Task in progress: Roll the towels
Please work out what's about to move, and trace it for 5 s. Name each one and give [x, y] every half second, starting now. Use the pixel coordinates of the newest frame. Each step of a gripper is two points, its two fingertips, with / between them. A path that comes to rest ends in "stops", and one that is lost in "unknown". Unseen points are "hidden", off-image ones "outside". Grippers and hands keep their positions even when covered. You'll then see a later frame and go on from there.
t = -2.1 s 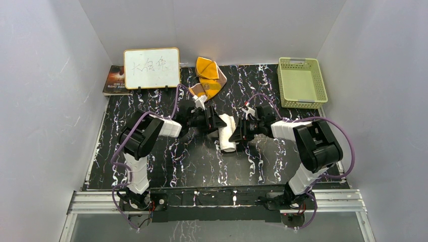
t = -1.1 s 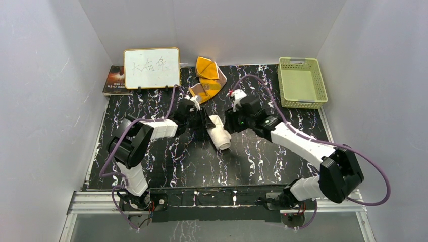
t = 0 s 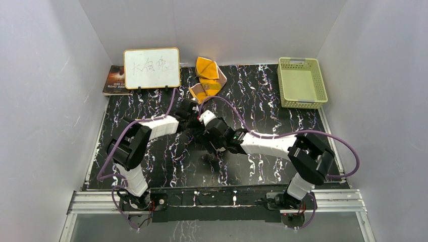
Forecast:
white towel: [216, 134] [216, 134] [218, 133] [217, 134] [217, 137] [216, 136] [214, 129] [212, 121] stops
robot's left gripper: [206, 132]/[212, 129] [205, 132]/[213, 130] [199, 132]/[211, 126] [206, 129]/[216, 123] [213, 131]/[222, 124] [215, 131]/[220, 128] [215, 114]/[219, 113] [219, 111]/[219, 111] [221, 110]/[220, 111] [218, 109]/[221, 110] [215, 109]/[220, 110]
robot's right gripper: [207, 145]/[220, 134] [212, 141]/[219, 135] [216, 137]/[221, 135] [217, 138]/[221, 137] [216, 139]/[219, 138] [215, 138]/[225, 136] [224, 123]/[234, 118] [221, 131]/[226, 121] [213, 139]/[214, 128] [208, 136]/[214, 127] [203, 133]/[211, 127]

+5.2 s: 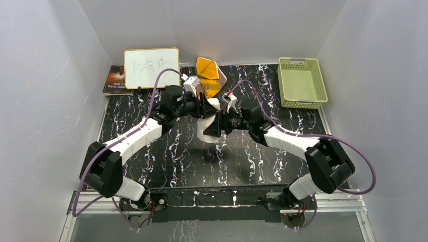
white towel: [209, 120] [211, 116] [217, 106] [274, 75] [304, 61] [301, 66] [298, 71] stops
robot's left gripper: [212, 109]/[217, 110] [206, 107]/[216, 108] [171, 79]/[185, 73] [167, 89]/[179, 81] [170, 98]/[182, 90] [173, 101]/[184, 93] [170, 100]/[183, 94] [178, 112]/[192, 106] [184, 95]/[196, 91] [192, 90]/[195, 89] [190, 87]/[191, 87]
robot's right gripper: [203, 132]/[211, 128] [203, 130]/[207, 128] [213, 114]/[217, 114] [293, 68]/[294, 74] [293, 65]/[294, 70] [289, 63]/[292, 79] [276, 36]/[286, 53] [250, 79]/[270, 87] [258, 101]/[279, 107] stops

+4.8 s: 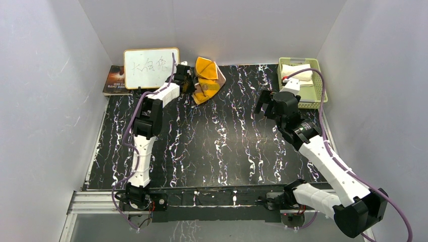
orange and brown bear towel: [208, 81] [209, 62] [199, 91] [189, 122] [183, 143] [182, 144] [182, 145] [191, 129] [196, 90] [191, 119] [189, 121]
robot's left gripper: [192, 90]/[193, 90] [216, 41]/[216, 41] [180, 69]/[180, 69] [162, 103]/[163, 103] [156, 114]/[157, 114] [157, 119]/[158, 119] [158, 119]/[159, 119] [155, 105]/[155, 105] [131, 71]/[132, 71] [129, 96]/[129, 96] [131, 96]/[132, 96]
robot's right gripper: [257, 102]/[279, 107] [259, 99]/[281, 104] [270, 95]/[293, 102] [241, 122]/[261, 121] [196, 151]/[206, 140] [193, 157]/[199, 149] [193, 158]/[197, 153] [207, 136]/[208, 135] [238, 87]/[240, 86] [239, 116]/[241, 114] [243, 121]/[245, 121]

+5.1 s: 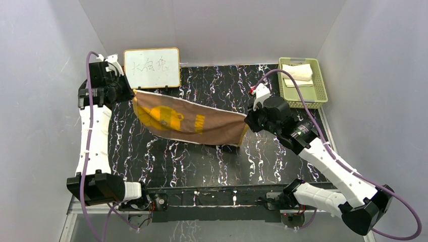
orange and brown bear towel: [189, 120] [189, 102] [201, 141] [211, 138] [210, 124] [209, 114] [210, 123] stops
robot's left gripper: [133, 93]/[134, 93] [124, 93]/[125, 93] [138, 101]/[139, 101] [162, 117]/[162, 117] [158, 99]/[158, 99] [156, 97]/[156, 97] [159, 116]/[159, 116] [149, 112]/[156, 111] [161, 113]/[167, 110] [167, 125]/[172, 120] [161, 120]/[167, 114]
robot's right gripper: [245, 119]/[246, 118] [253, 88]/[255, 87] [258, 104]/[260, 104] [256, 113]/[257, 114] [250, 98]/[252, 98] [255, 90]/[257, 91] [258, 109]/[259, 109] [263, 105]/[271, 107] [241, 102]/[246, 103] [239, 119]/[243, 120] [251, 113]/[255, 117]

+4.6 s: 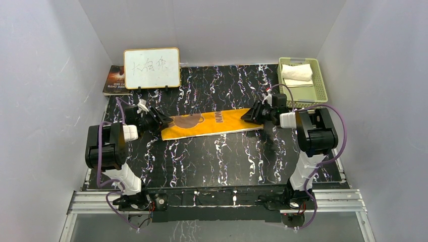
orange and brown bear towel: [212, 124] [212, 124] [212, 123] [212, 123] [199, 123] [190, 122] [192, 120] [195, 120] [197, 120] stops
robot's left gripper: [167, 125]/[172, 120] [159, 117]/[165, 112] [157, 127]/[164, 123] [161, 130]/[165, 126] [163, 132]/[164, 131] [129, 124]/[129, 124] [174, 111]/[175, 111] [200, 114]/[201, 114] [206, 109]/[207, 109] [207, 113]/[214, 113] [186, 100]/[187, 100]
robot's right gripper: [242, 117]/[245, 119] [252, 112]/[256, 116] [251, 102]/[255, 105] [243, 109]/[247, 111] [242, 110]/[247, 111] [242, 112]/[248, 115] [244, 114]/[251, 117] [244, 115]/[252, 118] [244, 117]/[251, 120] [244, 117]/[251, 120] [212, 103]/[213, 103]

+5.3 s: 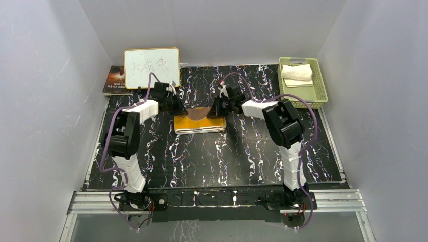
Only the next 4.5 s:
orange and brown bear towel: [199, 120] [206, 123] [210, 124] [210, 124] [210, 124] [210, 124] [210, 124] [206, 131] [206, 133] [203, 134]
robot's left gripper: [187, 112]/[187, 112] [185, 125]/[186, 125] [195, 138]/[195, 137] [178, 118]/[189, 113] [180, 127]/[189, 122] [182, 135]/[191, 130] [178, 136]/[186, 130] [175, 137]/[183, 131] [176, 135]/[183, 130] [182, 134]/[183, 133]
robot's right gripper: [207, 116]/[208, 116] [215, 114]/[216, 115] [212, 106]/[214, 106] [201, 141]/[209, 124] [210, 158]/[212, 142] [201, 154]/[202, 142] [202, 145]/[203, 136] [199, 151]/[199, 149] [199, 144]/[200, 143] [198, 145]/[198, 145]

